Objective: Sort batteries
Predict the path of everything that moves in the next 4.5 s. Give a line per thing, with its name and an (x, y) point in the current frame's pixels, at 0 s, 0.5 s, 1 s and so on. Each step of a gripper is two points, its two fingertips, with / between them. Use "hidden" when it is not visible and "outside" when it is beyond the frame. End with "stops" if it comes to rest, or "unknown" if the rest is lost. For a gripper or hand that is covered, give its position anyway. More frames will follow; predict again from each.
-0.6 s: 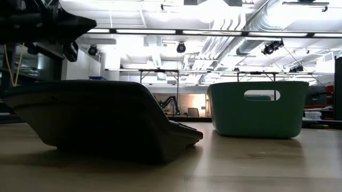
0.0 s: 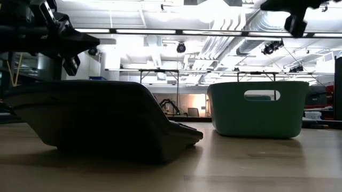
robot's left gripper: (100, 34)/(100, 34) (100, 34)/(100, 34) (88, 22)/(88, 22) (88, 38)/(88, 38) stops
robot's right gripper: (262, 7)/(262, 7) (248, 43)/(248, 43) (264, 77)/(264, 77) (274, 60)/(274, 60) (264, 41)/(264, 42) (263, 48)/(263, 48) stops

